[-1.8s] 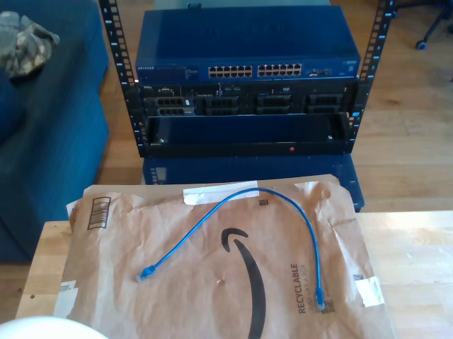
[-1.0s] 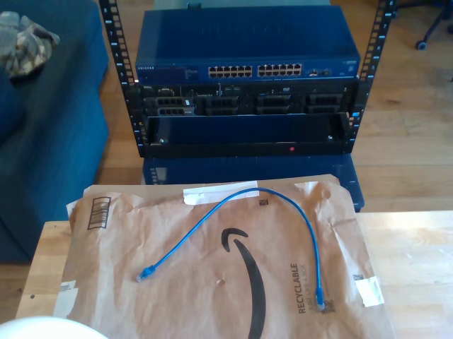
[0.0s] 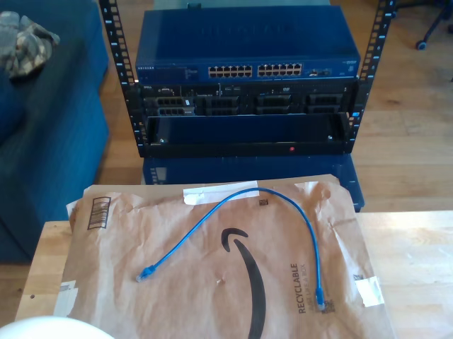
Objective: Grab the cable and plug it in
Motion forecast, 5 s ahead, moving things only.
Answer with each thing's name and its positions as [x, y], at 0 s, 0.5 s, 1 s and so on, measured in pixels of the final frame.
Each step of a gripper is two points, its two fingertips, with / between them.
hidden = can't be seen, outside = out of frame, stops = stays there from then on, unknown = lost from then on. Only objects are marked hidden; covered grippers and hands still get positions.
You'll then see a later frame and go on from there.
robot's right gripper: outside outside outside [445, 260]/outside [319, 245]/[346, 285] [191, 241]/[219, 275] [160, 243]/[186, 272] [154, 244]/[179, 274] [153, 253]/[172, 279] [154, 255]/[166, 272] [158, 260]/[162, 268]

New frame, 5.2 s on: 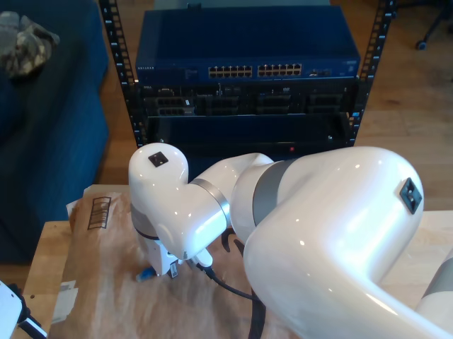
blue ethernet cable: [243, 236] [264, 229] [296, 228] [326, 242] [343, 250] [360, 245] [349, 232] [336, 217] [323, 205] [317, 199] [310, 195]
robot's left gripper: outside outside outside/[65, 322] [85, 326]/[101, 286] [128, 267]/[139, 229] [154, 200]/[158, 162] [174, 150]/[177, 109] [212, 80]/[214, 40] [218, 86]/[221, 51] [231, 89]/[236, 53] [239, 88]/[246, 48]
robot's right gripper: [159, 262]/[162, 267] [174, 239]/[176, 243] [208, 219]/[210, 223] [242, 207]/[243, 210] [263, 197]/[264, 201] [290, 184]/[291, 187] [284, 156]/[284, 160] [293, 132]/[293, 135] [291, 103]/[291, 106] [283, 92]/[283, 95] [277, 85]/[277, 88]

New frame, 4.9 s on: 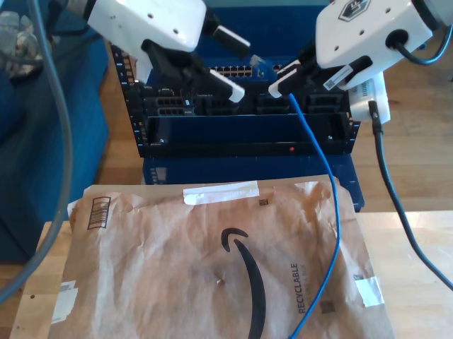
blue ethernet cable: [310, 195] [309, 196] [309, 196] [309, 196] [309, 196] [309, 196] [309, 197] [309, 197] [313, 191] [319, 181] [323, 172]
robot's left gripper: [234, 88]/[239, 49] [249, 91]/[256, 52] [250, 87]/[255, 57] [251, 85]/[254, 62] [251, 78]/[253, 67] [252, 76]/[253, 70] [253, 77]/[254, 72] [254, 77]/[254, 73] [236, 81]/[236, 78] [222, 56]/[223, 56] [208, 26]/[213, 27]
robot's right gripper: [277, 84]/[277, 88] [275, 86]/[274, 90] [275, 89]/[274, 92] [275, 88]/[275, 91] [275, 88]/[275, 92] [274, 89]/[274, 92] [274, 88]/[273, 92] [280, 65]/[280, 108] [313, 13]/[310, 77] outside/[322, 63] outside/[254, 72]

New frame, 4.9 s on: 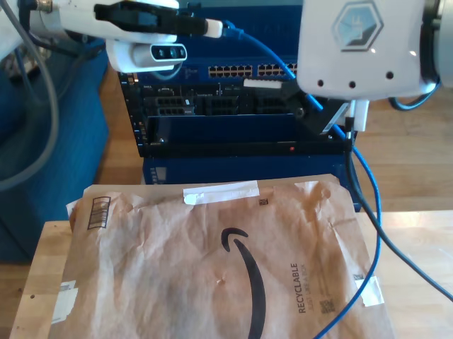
blue ethernet cable: [324, 172] [317, 170] [310, 167] [308, 166] [307, 166] [307, 166] [312, 164] [321, 159] [318, 165] [316, 171] [328, 185]
robot's left gripper: [214, 31]/[218, 32] [196, 20]/[201, 22] [191, 14]/[196, 15] [191, 12]/[197, 14] [191, 12]/[197, 14] [191, 12]/[197, 13] [191, 12]/[197, 14] [190, 12]/[196, 13] [189, 11]/[195, 13] [167, 9]/[204, 19] [146, 86]/[160, 93]
robot's right gripper: outside/[253, 77] outside/[263, 70] outside/[260, 74] outside/[234, 68] outside/[214, 48] outside/[214, 40] [217, 2]/[213, 35] outside/[218, 22] [212, 12]/[210, 34] [217, 8]/[215, 19] [280, 31]/[277, 40]

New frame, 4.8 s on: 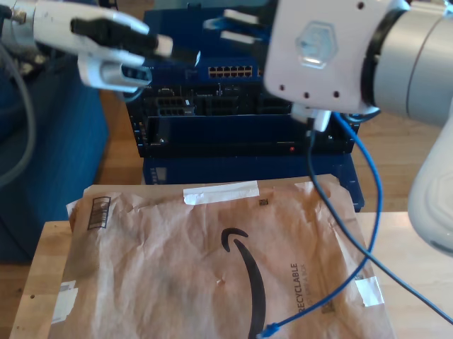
blue ethernet cable: [316, 172] [346, 203] [377, 233] [383, 241] [382, 244] [382, 246] [381, 246] [378, 247] [367, 248] [338, 254] [318, 259]
robot's left gripper: [164, 49]/[188, 61] [111, 146]/[118, 139] [35, 279]/[54, 252] outside outside outside outside outside stops
robot's right gripper: [236, 22]/[235, 32] [344, 66]/[342, 73] [370, 95]/[368, 102] [376, 114]/[375, 120] [376, 115]/[375, 121] [376, 123]/[374, 129] [375, 125]/[373, 131] [372, 127]/[371, 133] [359, 123]/[358, 129] [290, 131]/[290, 136] [274, 132]/[275, 138]

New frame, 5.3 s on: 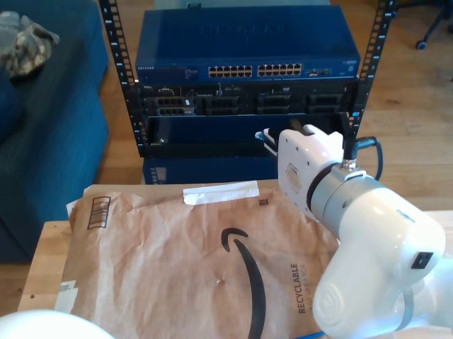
blue ethernet cable: [316, 263] [321, 264] [329, 248] [336, 227] [337, 208] [335, 198] [336, 198] [339, 198] [338, 196] [338, 195] [338, 192]
robot's right gripper: [272, 137]/[272, 142] [277, 144]/[278, 149] [280, 126]/[280, 131] [318, 98]/[318, 103] [313, 88]/[312, 92] [316, 84]/[316, 88] [311, 84]/[310, 87] [308, 79]/[307, 83] [305, 78]/[304, 82] [305, 78]/[304, 82] [305, 75]/[304, 78]

